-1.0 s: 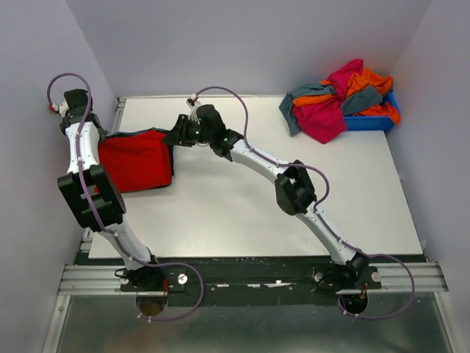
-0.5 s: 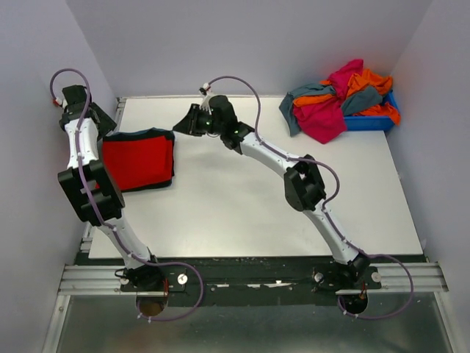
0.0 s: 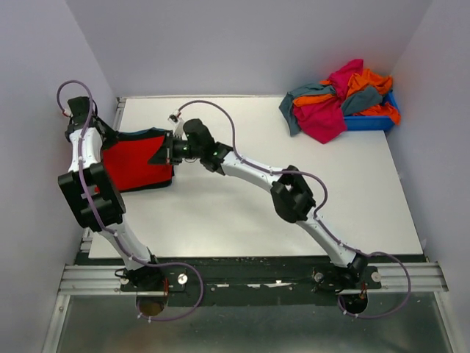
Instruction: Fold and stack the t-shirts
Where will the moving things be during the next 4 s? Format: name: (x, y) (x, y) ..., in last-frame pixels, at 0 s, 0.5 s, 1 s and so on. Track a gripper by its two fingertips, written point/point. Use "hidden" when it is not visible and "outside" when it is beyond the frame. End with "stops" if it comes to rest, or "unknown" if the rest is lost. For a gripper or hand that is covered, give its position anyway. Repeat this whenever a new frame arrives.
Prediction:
robot's left gripper: (116, 141)/(116, 141) (127, 150)/(127, 150) (116, 128)/(116, 128) (162, 169)/(162, 169) (167, 170)/(167, 170) (190, 159)/(190, 159) (221, 174)/(240, 175) (205, 182)/(224, 187) (202, 178)/(222, 184)
robot's right gripper: (149, 163)/(149, 163) (161, 177)/(161, 177) (173, 156)/(173, 156) (212, 156)/(212, 156) (216, 158)/(216, 158) (231, 155)/(231, 155) (283, 166)/(300, 167) (304, 183)/(324, 186) (305, 184)/(324, 188)

